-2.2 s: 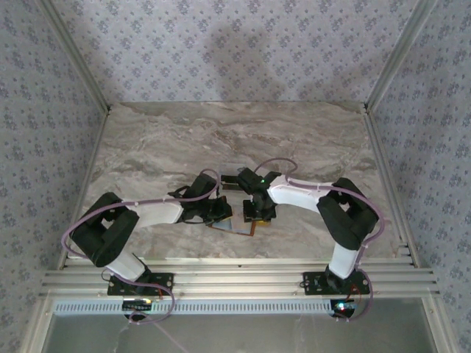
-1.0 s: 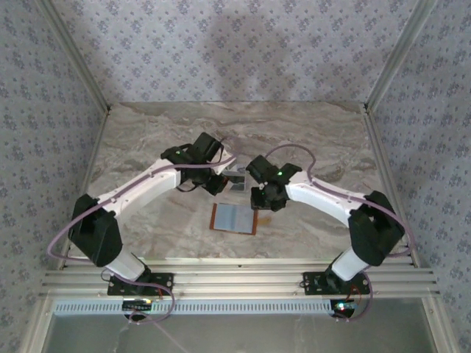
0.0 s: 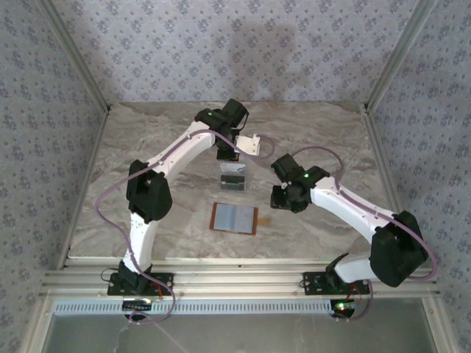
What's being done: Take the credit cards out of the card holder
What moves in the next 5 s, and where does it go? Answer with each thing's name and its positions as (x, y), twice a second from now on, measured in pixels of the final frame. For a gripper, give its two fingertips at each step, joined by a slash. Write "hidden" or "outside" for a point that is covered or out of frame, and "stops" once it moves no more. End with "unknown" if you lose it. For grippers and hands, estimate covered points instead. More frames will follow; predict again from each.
robot's left gripper: (235, 155)/(235, 155) (237, 157)/(237, 157) (233, 162)/(233, 162) (232, 159)/(232, 161) (234, 150)/(234, 156) (236, 149)/(237, 154) (227, 154)/(231, 159) (222, 166)/(227, 168) (232, 184)/(237, 184) (246, 202)/(250, 202) (250, 215)/(250, 215)
robot's right gripper: (276, 204)/(285, 205) (279, 203)/(288, 204) (280, 203)/(288, 205) (279, 204)/(288, 205) (279, 203)/(288, 205) (276, 203)/(285, 204) (269, 206)/(278, 207) (257, 212)/(265, 212) (258, 217)/(266, 218) (264, 220)/(270, 221) (264, 220)/(270, 221)

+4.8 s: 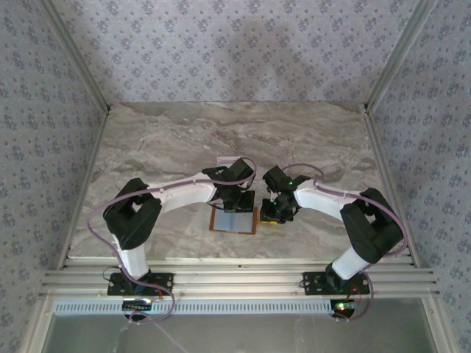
robot's left gripper: (250, 210)/(250, 210) (249, 220)/(250, 220) (240, 220)/(244, 220) (224, 216)/(232, 217) (212, 212)/(220, 213) (213, 207)/(220, 207) (224, 210)/(231, 209) (226, 211)/(233, 210) (228, 212)/(234, 211) (230, 215)/(234, 214) (231, 216)/(233, 215)
robot's right gripper: (264, 220)/(270, 221) (264, 220)/(270, 221) (264, 220)/(270, 221) (264, 220)/(270, 221) (264, 219)/(270, 220) (259, 214)/(266, 215) (246, 215)/(254, 216) stops

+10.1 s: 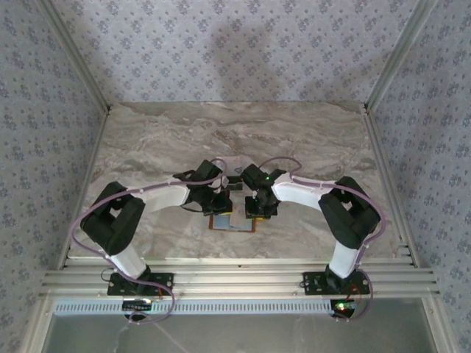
pale pink credit card: (237, 215) (229, 208) (220, 198) (225, 182) (227, 160) stops
robot's left gripper: (231, 211)/(231, 211) (224, 207)/(224, 207) (218, 194)/(218, 194) (224, 178)/(224, 179) (228, 157)/(228, 158) (228, 152)/(228, 153) (227, 156)/(227, 156) (231, 155)/(230, 160) (226, 143)/(227, 152) (181, 149)/(199, 166) (127, 177)/(153, 175)
robot's right gripper: (251, 217)/(258, 217) (252, 217)/(259, 217) (254, 210)/(262, 211) (264, 204)/(272, 206) (269, 207)/(277, 208) (270, 207)/(278, 209) (272, 210)/(280, 211) (273, 210)/(281, 211) (285, 200)/(295, 202) (302, 177)/(328, 179) (311, 176)/(337, 176)

